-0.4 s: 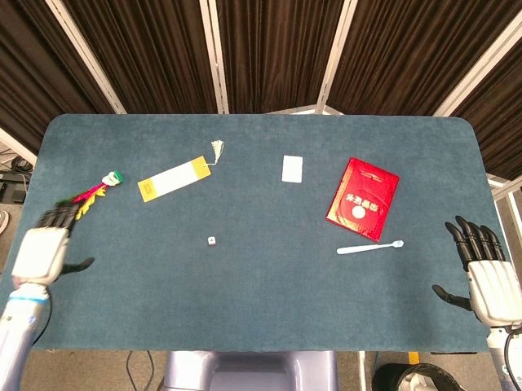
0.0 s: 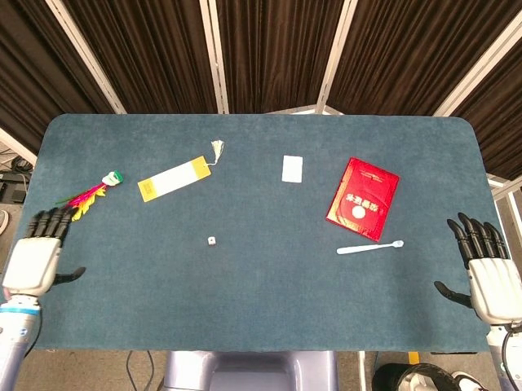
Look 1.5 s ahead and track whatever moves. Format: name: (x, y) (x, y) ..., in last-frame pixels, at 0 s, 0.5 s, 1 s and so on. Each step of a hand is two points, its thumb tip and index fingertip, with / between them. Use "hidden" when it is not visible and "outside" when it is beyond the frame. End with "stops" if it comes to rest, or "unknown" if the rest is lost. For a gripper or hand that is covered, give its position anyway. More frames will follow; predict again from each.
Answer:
left hand: (84, 269)/(76, 208) (168, 253)/(186, 223) (193, 264)/(209, 239) (187, 266)/(202, 241)

